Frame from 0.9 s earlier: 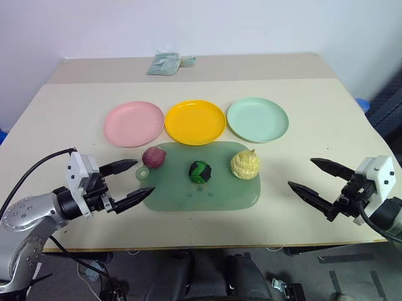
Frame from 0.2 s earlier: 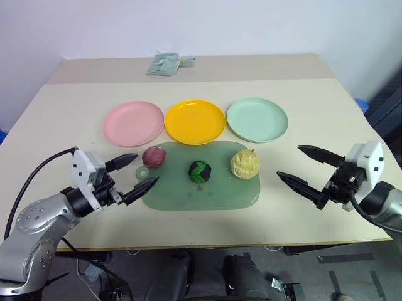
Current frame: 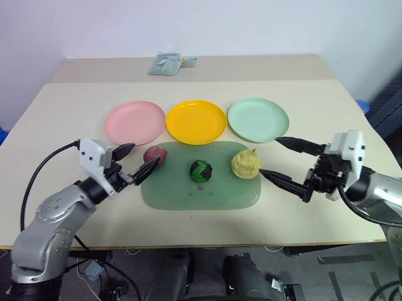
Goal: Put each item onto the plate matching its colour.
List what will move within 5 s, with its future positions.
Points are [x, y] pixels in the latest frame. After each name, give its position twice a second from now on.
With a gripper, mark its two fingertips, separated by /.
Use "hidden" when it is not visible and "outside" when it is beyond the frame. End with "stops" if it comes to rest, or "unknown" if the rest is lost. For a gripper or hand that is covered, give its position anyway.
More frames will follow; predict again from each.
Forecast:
purple onion: [155, 156] [155, 156] [157, 154] [144, 138] [131, 123] [129, 123] [128, 124] [128, 124] [128, 124] [128, 124] [122, 126]
green and black vegetable: [201, 171] [201, 171] [201, 171] [200, 171] [199, 171] [197, 171] [196, 171] [195, 171] [195, 161] [199, 118] [232, 99]
pale yellow gourd: [246, 164] [246, 164] [246, 164] [245, 164] [244, 164] [242, 163] [240, 163] [241, 162] [241, 162] [241, 162] [236, 161]
left gripper: [135, 144]/[160, 157] [136, 138]/[163, 145] [144, 147]/[166, 154] [137, 126]/[161, 129] [129, 104]/[155, 103] [141, 154]/[154, 178] [140, 172]/[147, 204] [141, 178]/[150, 212] [144, 179]/[154, 213] [148, 175]/[159, 207] [149, 173]/[163, 204]
right gripper: [274, 139]/[258, 169] [246, 138]/[238, 172] [246, 139]/[237, 172] [249, 134]/[239, 167] [252, 130]/[240, 162] [229, 129]/[212, 157] [208, 144]/[192, 170] [199, 162]/[190, 178] [197, 154]/[191, 167] [205, 115]/[198, 128] [238, 94]/[229, 107]

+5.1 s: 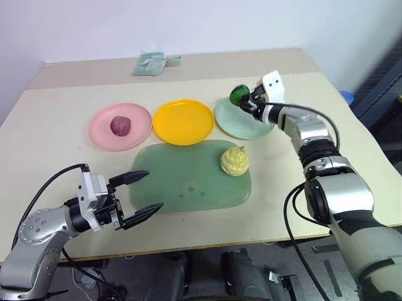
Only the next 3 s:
green and black vegetable: [240, 96] [239, 114] stops
pale yellow gourd: [234, 161] [236, 161] [235, 161] [235, 160] [227, 151] [200, 132] [183, 118]
left gripper: [150, 172]/[164, 203] [148, 167]/[165, 197] [156, 170]/[167, 201] [151, 175]/[162, 206] [143, 172]/[160, 199] [130, 162]/[154, 176] [122, 158]/[151, 164]
right gripper: [246, 91]/[237, 103] [266, 92]/[245, 106] [260, 118]/[243, 136] [240, 142]/[225, 159] [233, 139]/[217, 154] [207, 121]/[190, 134] [194, 105]/[177, 120]

